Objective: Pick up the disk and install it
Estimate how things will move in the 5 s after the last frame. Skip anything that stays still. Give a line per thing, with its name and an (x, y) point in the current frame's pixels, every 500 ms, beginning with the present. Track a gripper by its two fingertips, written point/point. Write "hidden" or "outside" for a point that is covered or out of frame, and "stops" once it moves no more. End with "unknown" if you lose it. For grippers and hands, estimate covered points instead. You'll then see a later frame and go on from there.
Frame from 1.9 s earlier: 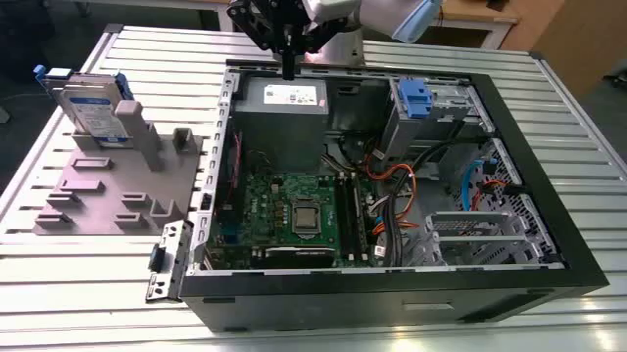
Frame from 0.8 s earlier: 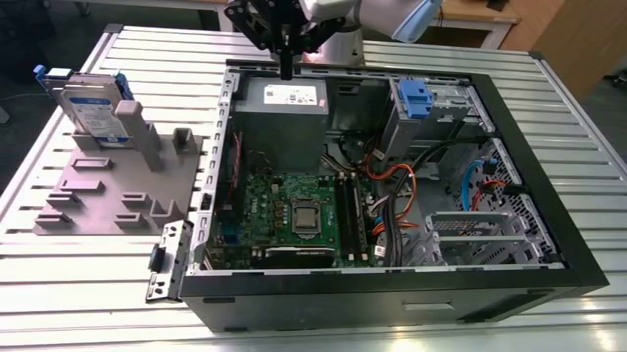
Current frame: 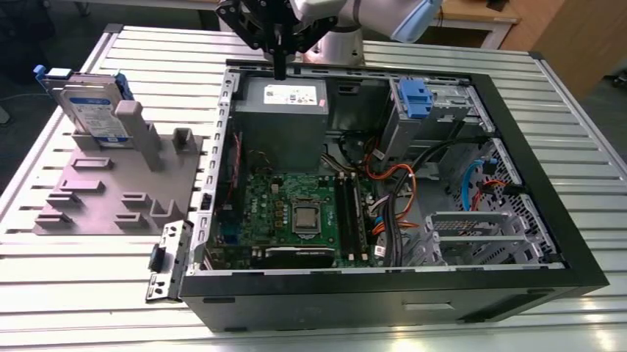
gripper: (286, 76)/(286, 76) (274, 76)/(274, 76) (273, 76)/(272, 76) (271, 76)/(271, 76) (270, 76)/(269, 76) (269, 76)/(268, 76) (268, 76)/(268, 76) stops

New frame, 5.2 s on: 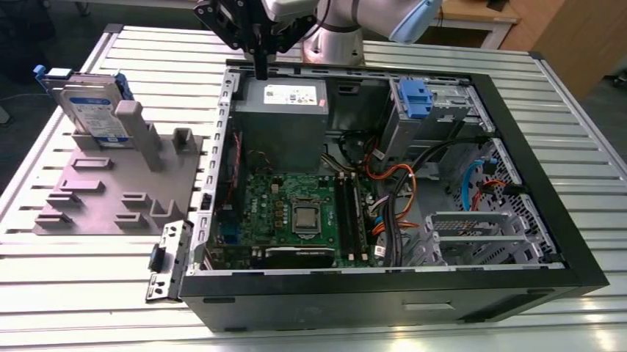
gripper: (263, 76)/(263, 76) (262, 76)/(262, 76) (261, 76)/(260, 76) (259, 76)/(258, 76) (259, 76)/(258, 76) (258, 76)/(258, 76) (254, 75)/(253, 75) (250, 76)/(250, 75) (248, 76)/(247, 76) stops

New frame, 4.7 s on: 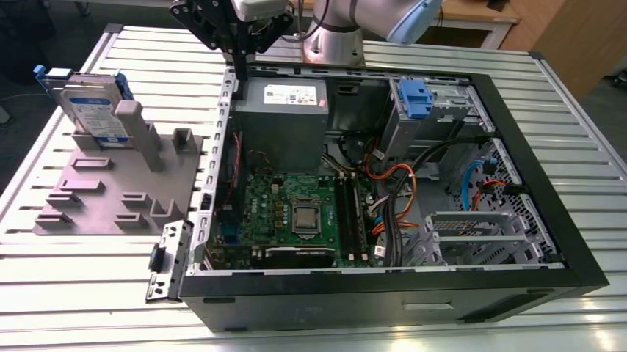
gripper: (244, 76)/(244, 76) (242, 76)/(241, 76) (240, 76)/(239, 76) (237, 76)/(237, 76) (235, 76)/(234, 76) (232, 76)/(232, 76) (230, 76)/(229, 76) (227, 76)/(227, 76) (225, 76)/(225, 76) stops

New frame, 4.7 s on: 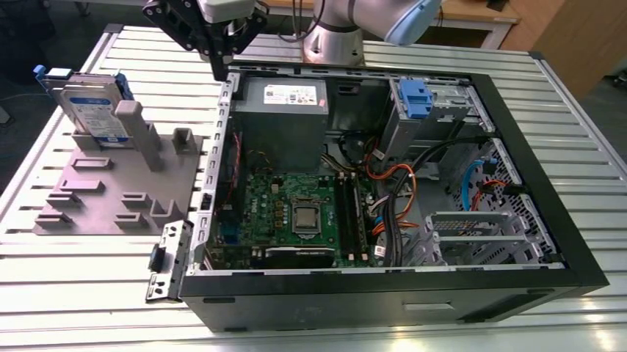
gripper: (223, 77)/(222, 77) (221, 77)/(221, 77) (221, 77)/(220, 77) (219, 76)/(218, 76) (217, 76)/(217, 76) (215, 76)/(215, 76) (213, 76)/(213, 76) (211, 76)/(211, 76) (210, 76)/(209, 76) stops

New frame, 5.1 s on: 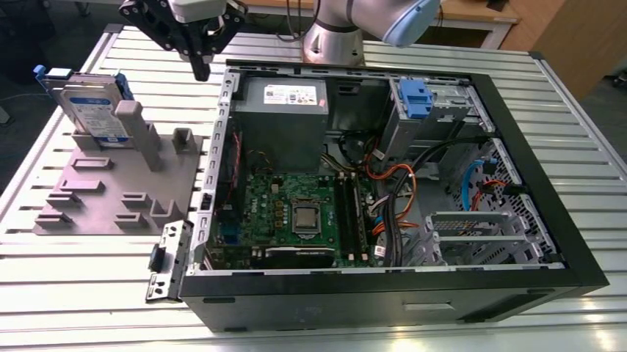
gripper: (204, 76)/(204, 76) (203, 76)/(202, 76) (201, 76)/(200, 76) (200, 76)/(199, 76) (198, 76)/(198, 76) (195, 76)/(195, 76) (193, 76)/(193, 76) (190, 76)/(189, 76) (185, 76)/(184, 76) (179, 76)/(178, 76) (177, 76)/(177, 76)

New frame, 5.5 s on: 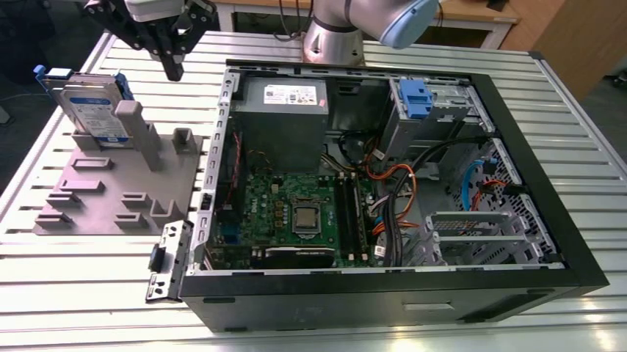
gripper: (177, 76)/(177, 76) (175, 76)/(175, 76) (171, 76)/(170, 76) (164, 76)/(164, 76) (157, 76)/(156, 75) (147, 75)/(147, 75) (144, 75)/(143, 75) stops

